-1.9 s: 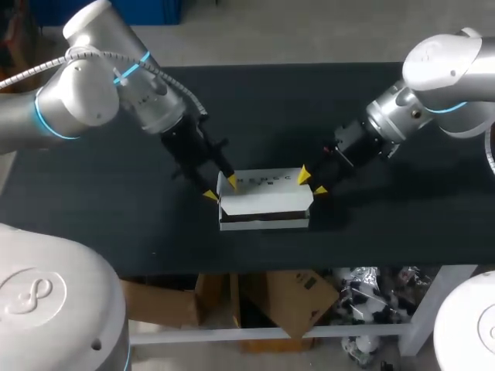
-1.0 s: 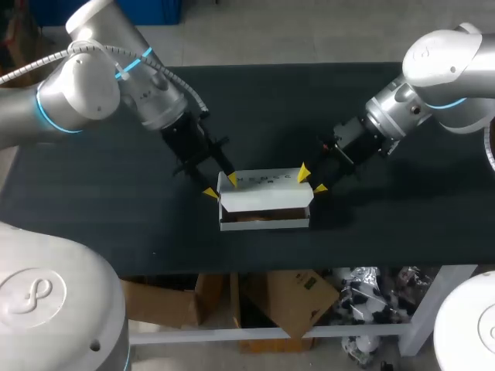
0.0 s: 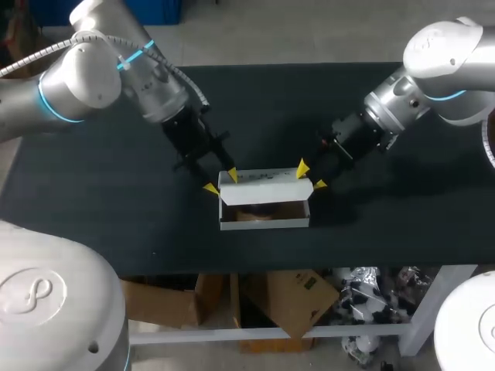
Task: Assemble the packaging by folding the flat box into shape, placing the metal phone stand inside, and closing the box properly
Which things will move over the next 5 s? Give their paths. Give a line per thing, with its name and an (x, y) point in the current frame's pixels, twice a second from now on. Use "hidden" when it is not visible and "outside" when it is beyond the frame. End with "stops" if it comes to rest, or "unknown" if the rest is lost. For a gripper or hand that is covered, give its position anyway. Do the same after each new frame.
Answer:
robot's left gripper: (223, 183) (223, 181) (223, 178) (223, 176) (222, 175) (222, 173) (221, 172) (222, 170) (222, 170) (221, 173) (221, 176)

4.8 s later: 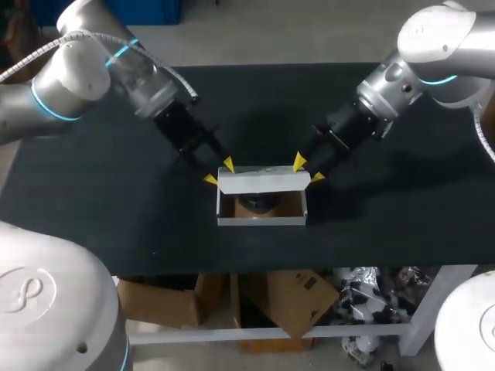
robot's left gripper: (221, 175) (221, 178) (221, 180) (220, 183) (220, 185) (220, 185) (221, 184) (222, 180) (222, 178) stops

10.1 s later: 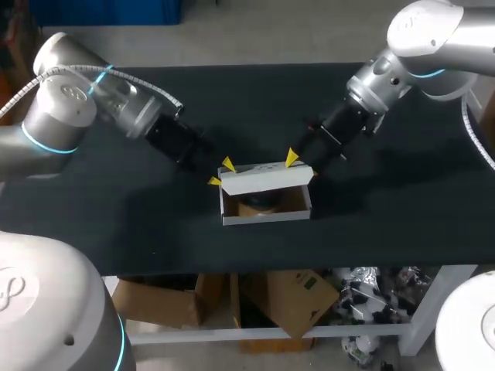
robot's left gripper: (224, 175) (225, 173) (225, 179) (226, 182) (224, 184) (224, 187) (224, 188) (224, 188) (224, 187) (224, 185) (217, 183)
robot's right gripper: (299, 170) (299, 168) (300, 170) (303, 176) (304, 180) (307, 183) stops

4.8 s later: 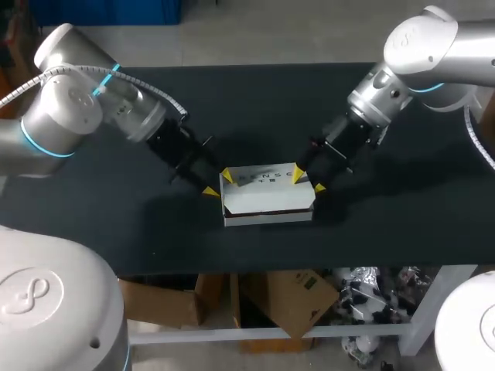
robot's left gripper: (220, 184) (217, 180) (220, 177) (223, 176) (231, 171) (236, 166) (246, 180) (249, 181) (248, 189) (245, 190) (246, 193)

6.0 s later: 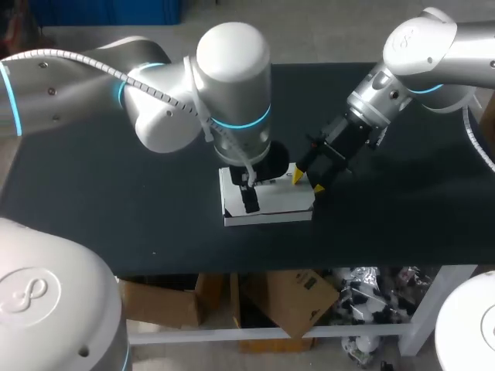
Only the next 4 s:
robot's right gripper: (306, 186) (305, 186) (305, 186) (305, 186) (306, 186) (307, 185) (316, 183) (315, 185) (308, 189)

